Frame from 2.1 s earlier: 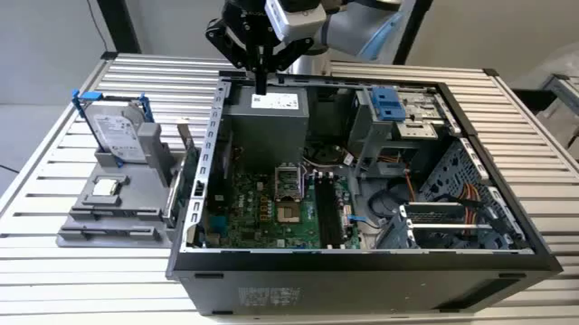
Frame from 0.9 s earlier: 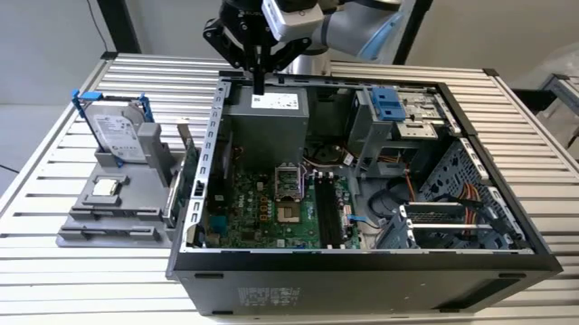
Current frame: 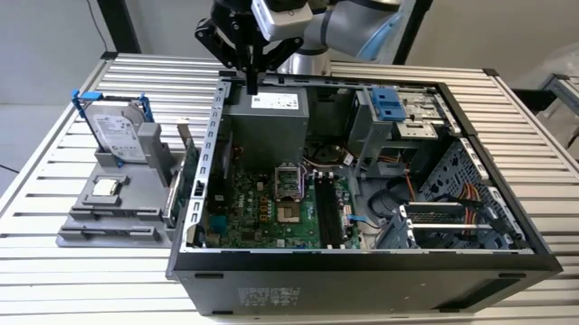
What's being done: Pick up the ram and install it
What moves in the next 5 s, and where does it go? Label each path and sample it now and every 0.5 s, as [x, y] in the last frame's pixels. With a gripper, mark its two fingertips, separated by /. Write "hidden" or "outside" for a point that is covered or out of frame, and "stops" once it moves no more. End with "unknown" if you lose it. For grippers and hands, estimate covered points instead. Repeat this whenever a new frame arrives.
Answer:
gripper: [253, 91]/[253, 91] [249, 91]/[249, 91] [244, 90]/[244, 90] [240, 90]/[240, 90] [236, 90]/[236, 90] [231, 90]/[231, 90] [227, 90]/[227, 90] [222, 90]/[222, 90] [218, 90]/[218, 90] [213, 90]/[213, 90] [208, 90]/[208, 90]

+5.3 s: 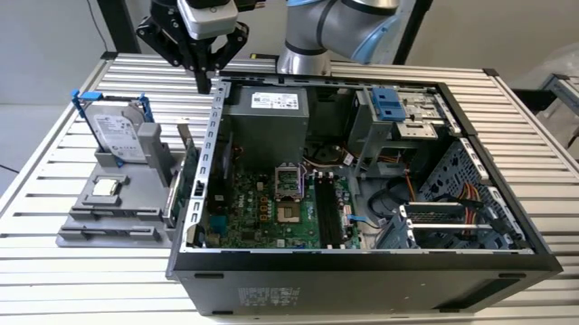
gripper: [206, 90]/[206, 90] [201, 89]/[201, 89] [196, 89]/[196, 89] [192, 89]/[192, 89] [189, 89]/[189, 89] [186, 89]/[186, 89] [184, 89]/[184, 89] [181, 89]/[181, 89] [178, 89]/[178, 89] [175, 89]/[175, 89] [173, 89]/[173, 89]

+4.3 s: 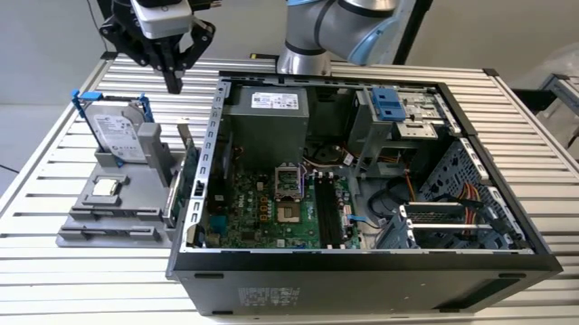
gripper: [177, 89]/[177, 89] [174, 89]/[174, 89] [170, 89]/[170, 89] [167, 89]/[167, 89] [163, 89]/[163, 89] [159, 89]/[159, 89] [155, 89]/[155, 89] [151, 89]/[151, 89] [147, 89]/[147, 89] [143, 89]/[143, 89] [139, 88]/[139, 88]

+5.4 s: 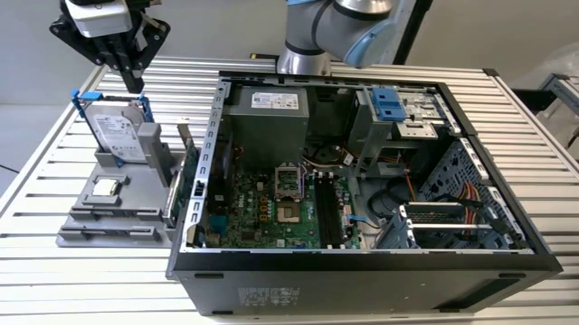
gripper: [137, 88]/[137, 88] [134, 88]/[134, 88] [131, 88]/[131, 88] [129, 89]/[129, 89] [126, 89]/[126, 89] [123, 89]/[123, 89] [119, 89]/[119, 89] [115, 89]/[115, 89] [111, 89]/[111, 89] [107, 89]/[107, 89] [103, 90]/[103, 90]

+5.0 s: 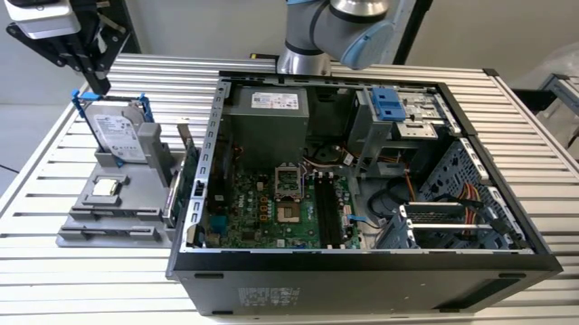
gripper: [103, 90]/[103, 90] [100, 90]/[100, 90] [97, 90]/[97, 90] [96, 90]/[96, 90] [96, 91]/[96, 91] [95, 92]/[95, 92] [94, 94]/[94, 94] [93, 95]/[93, 95] [92, 97]/[92, 97] [90, 99]/[90, 99] [89, 101]/[89, 101]

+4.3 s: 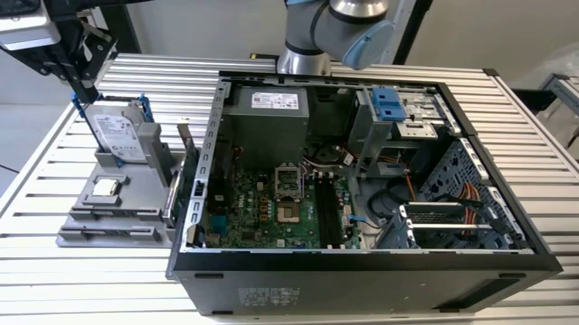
gripper: [91, 98]/[91, 98] [89, 100]/[89, 100] [88, 103]/[88, 103] [86, 105]/[86, 105] [84, 107]/[84, 107] [82, 110]/[82, 110] [80, 113]/[80, 113] [78, 116]/[78, 116] [77, 119]/[77, 119] [75, 122]/[75, 122] [73, 125]/[73, 125]

